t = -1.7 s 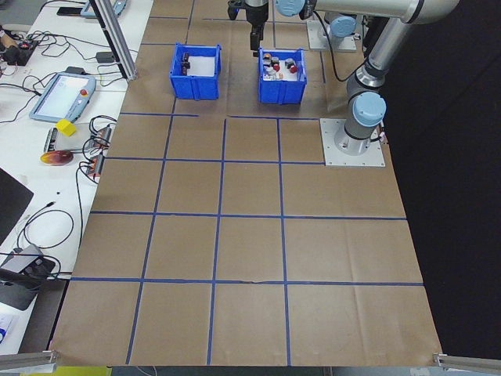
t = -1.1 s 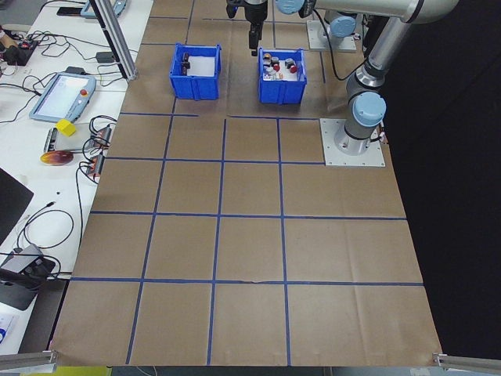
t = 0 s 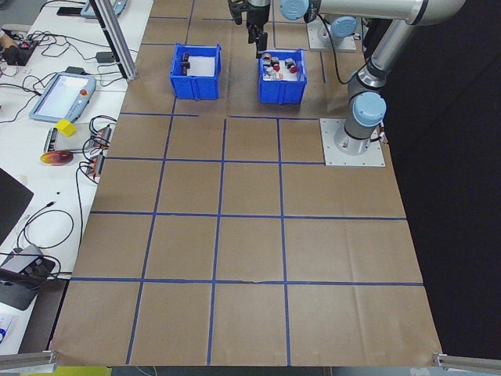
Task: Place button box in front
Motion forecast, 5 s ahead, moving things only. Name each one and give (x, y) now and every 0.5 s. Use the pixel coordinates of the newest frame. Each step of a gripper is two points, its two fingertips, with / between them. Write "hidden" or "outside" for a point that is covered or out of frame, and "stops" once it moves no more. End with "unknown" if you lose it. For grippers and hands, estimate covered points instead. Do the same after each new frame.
blue bin with many buttons: (282, 76) (282, 76) (282, 76) (282, 76) (282, 76) (284, 76) (286, 76) (284, 75) (262, 73) (241, 70) (214, 68)
nearly empty blue bin: (196, 71) (196, 71) (196, 71) (196, 71) (196, 71) (195, 68) (193, 65) (194, 58) (198, 35) (203, 11) (221, 6)
left gripper: outside outside (206, 28)/(225, 34) (205, 46)/(224, 49) (204, 63)/(224, 63) (206, 59)/(221, 59) (209, 55)/(218, 56) (211, 52)/(215, 52) outside outside outside
right gripper: (258, 58)/(261, 49) (276, 55)/(291, 54) (290, 55)/(313, 58) (294, 60)/(317, 63) (298, 65)/(320, 67) (299, 66)/(315, 68) (300, 67)/(310, 68) (297, 67)/(302, 68) (278, 64)/(283, 65) (259, 61)/(263, 62) (230, 60)/(235, 61)

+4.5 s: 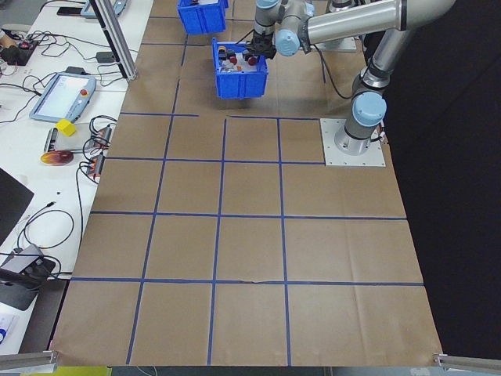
blue bin with many buttons: (240, 70) (212, 67) (192, 67) (192, 69) stops
nearly empty blue bin: (203, 10) (222, 6) (236, 4) (239, 8) (242, 11) (246, 22) (250, 36) (254, 49) (257, 57) (260, 61) (261, 64)
right gripper: (258, 61)/(262, 62) (229, 60)/(234, 60) (209, 56)/(215, 58) (211, 46)/(219, 52) (212, 37)/(224, 46) (220, 38)/(229, 44) (229, 43)/(236, 44) (239, 48)/(242, 44) (242, 50)/(243, 43) (240, 49)/(240, 42) (240, 49)/(239, 41)

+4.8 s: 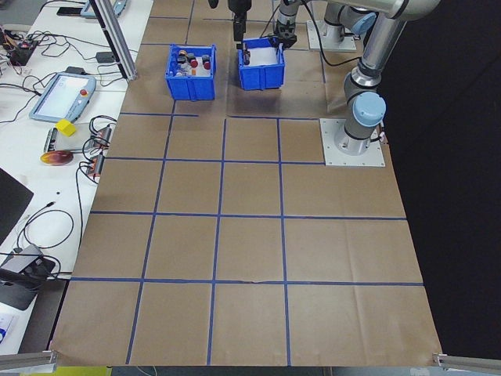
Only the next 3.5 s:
left gripper: (278, 50)/(283, 51) (268, 37)/(284, 40) outside outside outside outside outside outside
right gripper: (240, 49)/(239, 41) (240, 49)/(239, 41) (240, 52)/(239, 44) (240, 57)/(239, 49) (239, 61)/(238, 53) (237, 64)/(236, 56) (236, 67)/(234, 59) (235, 69)/(233, 61)

